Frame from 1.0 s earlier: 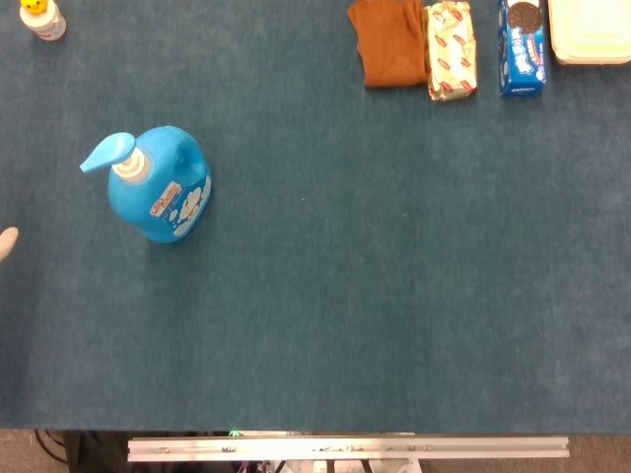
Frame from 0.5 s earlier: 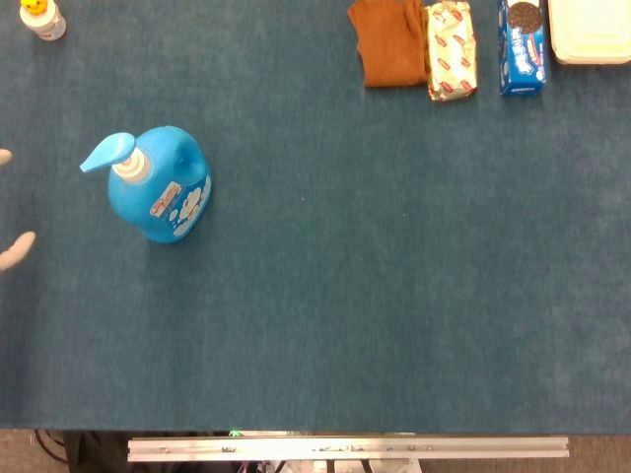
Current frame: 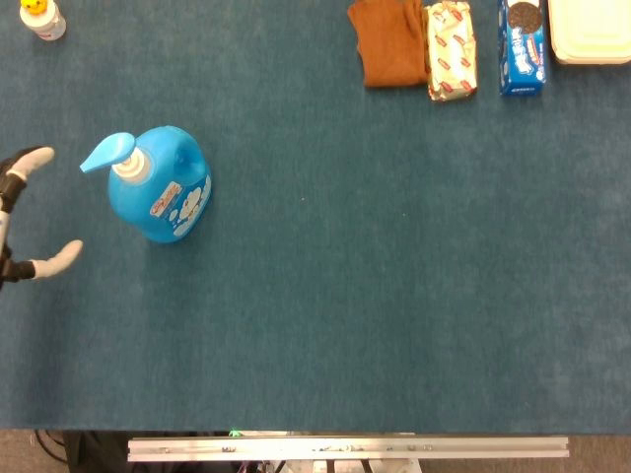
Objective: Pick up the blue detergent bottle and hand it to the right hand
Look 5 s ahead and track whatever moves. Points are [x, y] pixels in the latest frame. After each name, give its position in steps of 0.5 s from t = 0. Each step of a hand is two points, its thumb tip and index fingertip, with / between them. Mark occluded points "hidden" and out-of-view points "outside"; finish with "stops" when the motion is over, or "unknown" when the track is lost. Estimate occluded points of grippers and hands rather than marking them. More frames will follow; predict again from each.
blue detergent bottle: [158, 183] [158, 183] [158, 183] [158, 183] [155, 182] [151, 181] [155, 184] [162, 187] [159, 182] [180, 172] [243, 178]
left robot hand: [79, 243]/[51, 152] [129, 248]/[98, 143] [152, 241]/[108, 140] [168, 229]/[120, 137] [162, 219]/[115, 120] [145, 219]/[98, 121] [144, 228]/[103, 130] [163, 233]/[124, 133] [162, 219]/[127, 134] [178, 209]/[148, 122] [231, 219]/[219, 128]

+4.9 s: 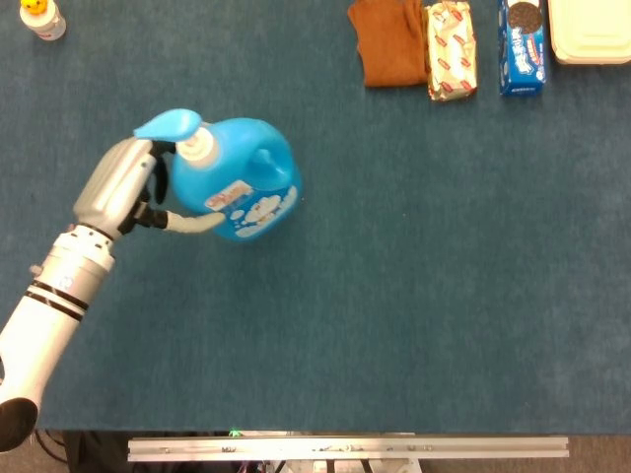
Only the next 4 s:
blue detergent bottle: [234, 176] [278, 183] [297, 189] [309, 190] [319, 191] [326, 189] [328, 181] [351, 183] [392, 180]
left robot hand: [223, 217]/[208, 126] [261, 228]/[263, 133] [278, 233]/[284, 140] [290, 234]/[298, 142] [302, 235]/[303, 139] [308, 234]/[308, 137] [303, 227]/[297, 125] [282, 231]/[286, 110] [250, 233]/[252, 110]
right robot hand: outside [577, 218]/[587, 90] [497, 201]/[492, 108] [429, 186]/[413, 122] [385, 189]/[368, 127] [356, 188]/[330, 137] [363, 170]/[343, 129] [384, 160]/[366, 120] [428, 162]/[407, 117]

